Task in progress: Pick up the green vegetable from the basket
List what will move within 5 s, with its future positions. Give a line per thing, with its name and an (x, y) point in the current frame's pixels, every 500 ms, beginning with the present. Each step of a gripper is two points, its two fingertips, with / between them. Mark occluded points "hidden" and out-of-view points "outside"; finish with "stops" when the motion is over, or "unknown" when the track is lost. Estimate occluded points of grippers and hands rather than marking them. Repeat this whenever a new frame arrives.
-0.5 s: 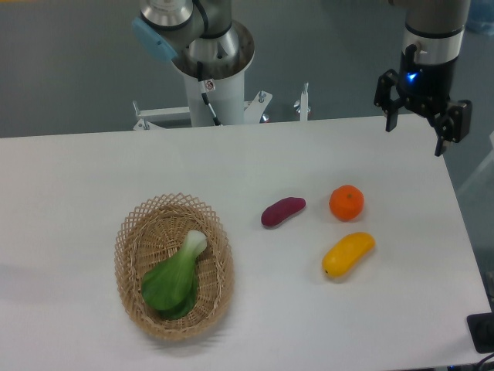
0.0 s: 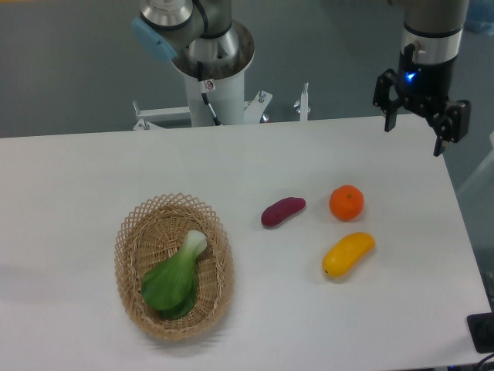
green bok choy: (174, 280) (174, 280) (174, 280) (174, 280) (174, 280) (174, 280) (174, 280) (172, 280) (179, 281) (220, 272) (287, 251)
gripper: (437, 153)/(391, 131) (408, 159)/(363, 139) (324, 198)/(277, 182) (226, 232)/(184, 215) (204, 254)/(167, 236) (205, 258)/(169, 242) (202, 257)/(173, 243) (198, 257)/(183, 250) (200, 258)/(185, 251) (237, 249)/(220, 242) (308, 228)/(289, 221)

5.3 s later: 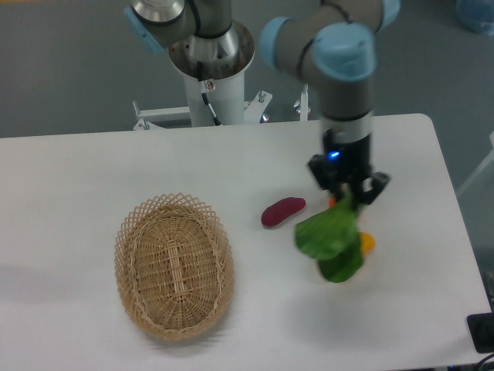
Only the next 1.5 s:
green bok choy: (333, 237) (372, 223) (387, 219) (387, 219)
gripper: (358, 213)/(339, 206) (407, 197)/(388, 191) (412, 196)/(392, 191) (411, 197)/(391, 191)

